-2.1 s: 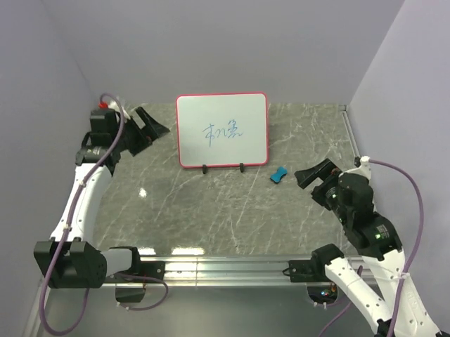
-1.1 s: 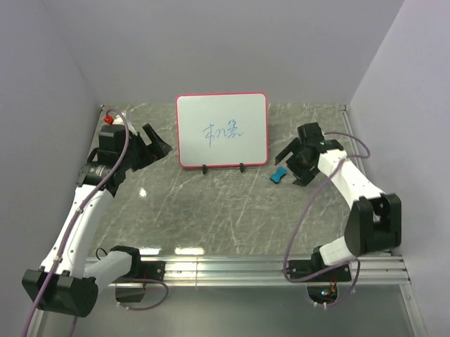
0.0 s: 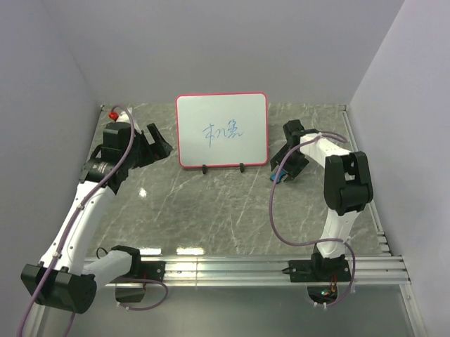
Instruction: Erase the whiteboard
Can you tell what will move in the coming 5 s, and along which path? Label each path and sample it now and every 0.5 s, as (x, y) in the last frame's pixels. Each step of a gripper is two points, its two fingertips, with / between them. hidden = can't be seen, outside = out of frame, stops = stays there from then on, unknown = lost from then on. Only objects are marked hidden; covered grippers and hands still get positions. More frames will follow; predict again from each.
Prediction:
blue and black eraser: (278, 175) (281, 177) (281, 182) (287, 180) (289, 185) (272, 172) (241, 151) (212, 135) (211, 138) (217, 158) (219, 147)
wire easel stand with black feet: (223, 155) (223, 155) (223, 155) (223, 155) (223, 155) (223, 155) (225, 155) (231, 154) stops
robot's left gripper: (149, 156)/(170, 147) (149, 150)/(172, 141) (160, 125)/(175, 123) (169, 125)/(175, 123) (173, 117)/(178, 115) (181, 115)/(182, 115) (182, 125)/(182, 124) (182, 131)/(183, 131) stops
robot's right gripper: (274, 170)/(285, 180) (278, 175)/(283, 179) (279, 179)/(284, 183) (285, 177)/(291, 180) (286, 181)/(292, 184) (271, 168)/(278, 171) (230, 145)/(236, 147) (207, 126)/(213, 128) (211, 132)/(217, 135) (217, 153)/(223, 156) (210, 111)/(215, 115)

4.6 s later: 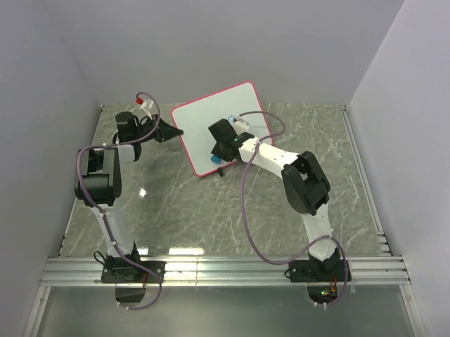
red-framed whiteboard: (221, 128) (222, 128) (222, 127) (222, 126) (222, 126) (223, 126) (225, 122) (230, 120) (228, 118) (223, 116) (224, 114)
blue and black eraser: (217, 157) (219, 145) (222, 141) (223, 138) (223, 121) (233, 140) (233, 106) (240, 122) (240, 123) (241, 114) (249, 128)
wire easel stand with black feet: (232, 153) (233, 152) (233, 151) (234, 150) (234, 148) (234, 148) (237, 144) (239, 138) (238, 137) (238, 134) (238, 133)
robot's left gripper: (182, 132)/(183, 132) (183, 135)/(184, 135) (184, 134)/(185, 134) (184, 134)/(185, 134) (185, 136)/(186, 136) (186, 135)/(187, 135) (192, 140)/(193, 140) (202, 152)/(202, 152) (201, 153)/(201, 153) (196, 157)/(205, 160) (208, 142)/(220, 142)
robot's right gripper: (217, 151)/(223, 154) (210, 110)/(215, 114) (229, 151)/(233, 155) (221, 122)/(226, 126) (227, 118)/(231, 123) (235, 139)/(239, 143) (232, 94)/(235, 98) (245, 124)/(248, 129) (241, 115)/(244, 120) (244, 110)/(245, 116) (250, 123)/(252, 128)

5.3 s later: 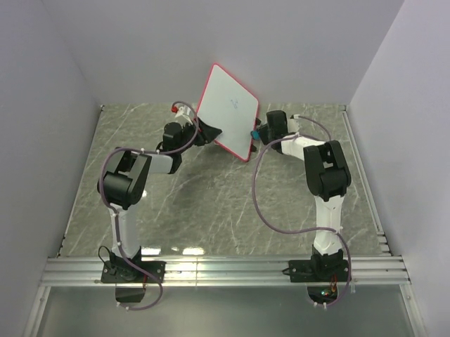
red-framed whiteboard: (228, 112) (233, 107) (240, 114) (251, 112) (260, 108) (247, 113) (249, 114) (249, 114) (249, 114) (250, 114) (252, 124)
blue and black eraser: (256, 134) (259, 138) (262, 138) (264, 131) (267, 113) (264, 112) (266, 119) (266, 119) (268, 126) (270, 136) (273, 138)
wire easel stand with black feet: (240, 132) (240, 132) (250, 131) (258, 130) (262, 128) (263, 128) (262, 127) (262, 127) (262, 127) (262, 128) (268, 134)
robot's left gripper: (214, 132)/(220, 130) (219, 129)/(224, 128) (211, 137)/(217, 138) (217, 132)/(222, 136) (224, 145)/(228, 149) (226, 174)/(229, 176) (196, 145)/(209, 147) (195, 109)/(206, 106) (223, 101)/(231, 98) (236, 114)/(241, 113) (235, 125)/(235, 125)
robot's right gripper: (259, 129)/(261, 134) (260, 133)/(263, 137) (263, 140)/(266, 145) (265, 126)/(268, 131) (269, 107)/(270, 112) (267, 107)/(268, 112) (268, 115)/(269, 120) (268, 115)/(269, 120) (271, 122)/(272, 127) (272, 132)/(274, 137) (274, 133)/(277, 139)

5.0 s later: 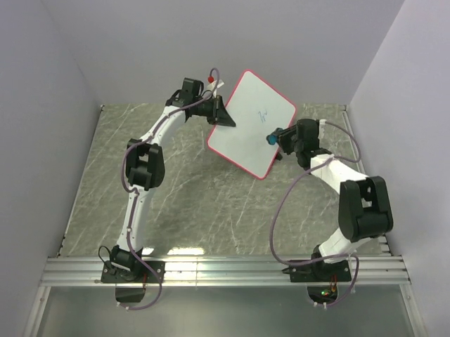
red-framed whiteboard: (252, 124) (248, 148) (247, 163) (245, 180) (244, 170) (244, 173) (246, 198) (243, 206) (239, 196) (240, 158) (249, 109)
blue and black eraser: (273, 138) (280, 147) (273, 151) (255, 161) (269, 176) (259, 146) (257, 145) (265, 163) (263, 178) (267, 190) (275, 203)
robot's left gripper: (234, 126)/(235, 126) (231, 144)/(232, 144) (232, 160)/(233, 161) (232, 175)/(232, 175) (230, 169)/(231, 169) (235, 178)/(236, 178) (232, 197)/(233, 197) (230, 200)/(231, 200) (229, 188)/(230, 188) (226, 167)/(227, 168) (234, 111)/(235, 111)
robot's right gripper: (275, 133)/(277, 138) (281, 142)/(284, 147) (273, 146)/(276, 150) (256, 154)/(259, 158) (269, 176)/(272, 180) (255, 133)/(259, 138) (257, 145)/(260, 149) (262, 161)/(264, 165) (261, 176)/(263, 180) (262, 186)/(265, 190) (280, 201)/(283, 206)

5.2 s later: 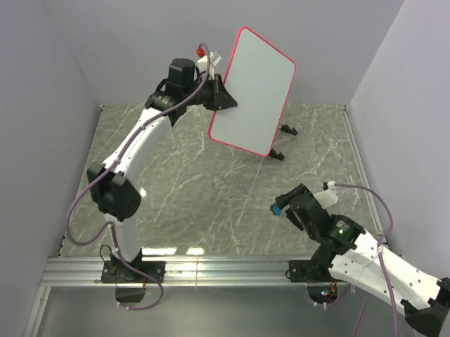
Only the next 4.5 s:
red-framed whiteboard: (252, 92) (268, 115) (267, 113) (265, 110) (266, 112) (268, 120) (267, 126) stops
blue and black eraser: (277, 208) (259, 204) stops
robot's left gripper: (236, 103)/(237, 103) (253, 119)/(254, 119) (245, 112)/(246, 112) (253, 115)/(254, 115) (252, 118)/(253, 118) (251, 117)/(260, 118) (246, 110)/(259, 111) (244, 90)/(265, 92) (197, 82)/(222, 83) (178, 131)/(202, 131)
robot's right gripper: (277, 198)/(291, 212) (284, 201)/(303, 216) (286, 206)/(307, 220) (282, 207)/(304, 219) (279, 208)/(302, 218) (277, 210)/(301, 219) (275, 212)/(298, 219) (275, 209)/(298, 217) (286, 184)/(308, 195) (307, 164)/(330, 176)

